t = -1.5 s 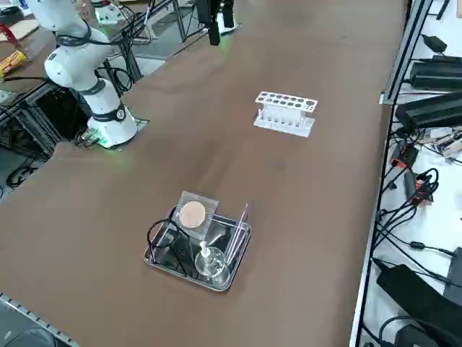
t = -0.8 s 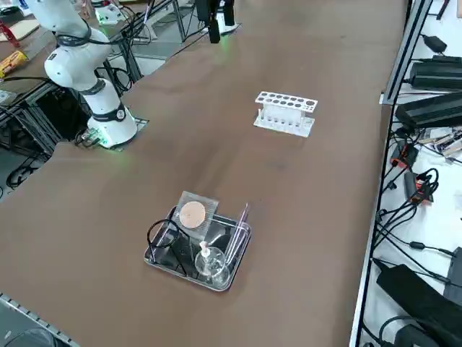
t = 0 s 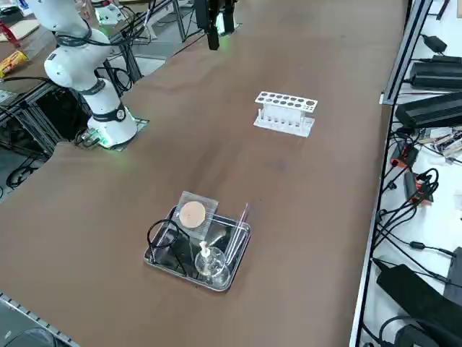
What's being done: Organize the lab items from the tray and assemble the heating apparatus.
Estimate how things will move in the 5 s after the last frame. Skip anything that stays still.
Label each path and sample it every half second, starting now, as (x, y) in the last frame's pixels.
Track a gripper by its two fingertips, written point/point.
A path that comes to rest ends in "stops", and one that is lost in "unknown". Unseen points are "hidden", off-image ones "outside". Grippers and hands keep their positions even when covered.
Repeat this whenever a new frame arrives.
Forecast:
gripper: (214, 48)/(230, 31) (216, 55)/(232, 38) (223, 75)/(233, 56) (239, 102)/(242, 82) (250, 133)/(243, 112) (256, 160)/(243, 138) (265, 185)/(242, 168) (270, 187)/(244, 176) (265, 198)/(239, 189) (261, 201)/(240, 193) (257, 203)/(238, 195)

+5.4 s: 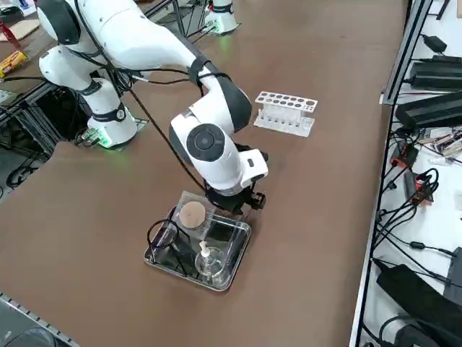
gripper: (256, 207)/(237, 199) (256, 210)/(237, 203) (255, 214)/(237, 207) (255, 215)/(238, 209) (253, 215)/(240, 210) (252, 214)/(241, 210) (252, 214)/(242, 210) (251, 214)/(243, 211) stops

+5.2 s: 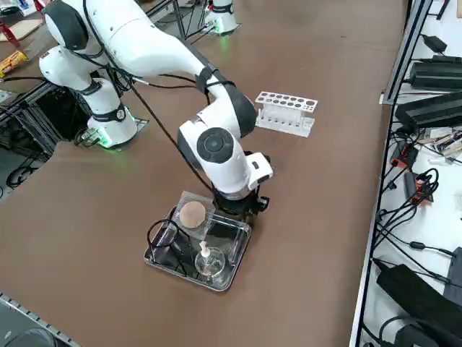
clear glass test tube: (240, 234) (244, 225) (248, 216) (255, 201) (265, 182) (282, 157) (302, 129) (318, 108) hidden hidden hidden
gripper: (254, 211)/(247, 210) (256, 211)/(249, 209) (261, 201)/(254, 199) (269, 179)/(262, 177) (280, 160)/(273, 157) (301, 129)/(294, 126) (322, 96)/(315, 94) (331, 77)/(323, 75) (331, 58)/(323, 56) (331, 44)/(324, 43) (331, 37)/(324, 36)

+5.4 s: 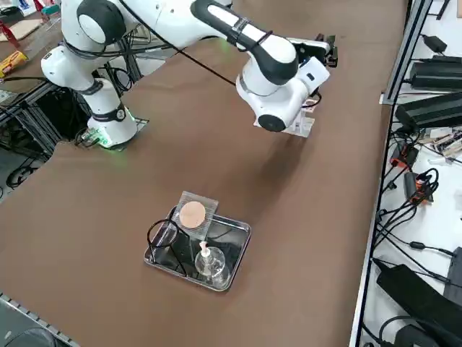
gripper: (330, 37)/(324, 36) (328, 46)/(321, 45) (325, 52)/(319, 51) (323, 55)/(317, 54) (320, 60)/(314, 59) (319, 63)/(312, 62) (318, 64)/(311, 63) (315, 67)/(309, 66) (315, 70)/(309, 69) (313, 71)/(307, 70) (319, 75)/(299, 72)

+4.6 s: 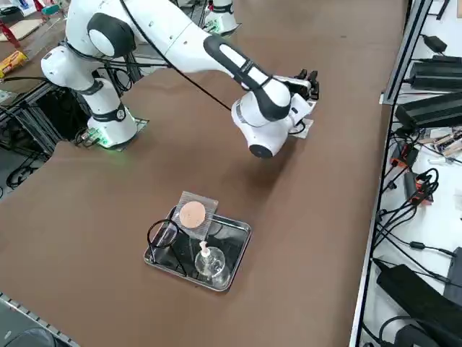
gripper: (313, 72)/(307, 71) (320, 76)/(297, 72) (321, 77)/(297, 68) (319, 81)/(296, 65) (307, 108)/(286, 87) (296, 125)/(280, 101) (277, 147)/(269, 119) (254, 172)/(252, 142) (221, 210)/(225, 180) (199, 253)/(209, 222) (195, 269)/(206, 237)

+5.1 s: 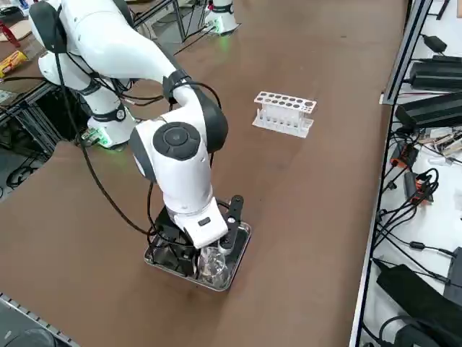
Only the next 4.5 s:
glass alcohol lamp: (209, 261) (209, 261) (209, 261) (210, 261) (210, 261) (217, 252) (224, 242) (234, 211) (244, 172) (251, 143)
gripper: (195, 270)/(206, 239) (197, 273)/(207, 243) (201, 269)/(209, 246) (203, 268)/(209, 247) (204, 266)/(209, 250) (205, 264)/(209, 253) (218, 255)/(222, 244) (241, 205)/(244, 195) (248, 157)/(252, 149) (247, 138)/(251, 131)

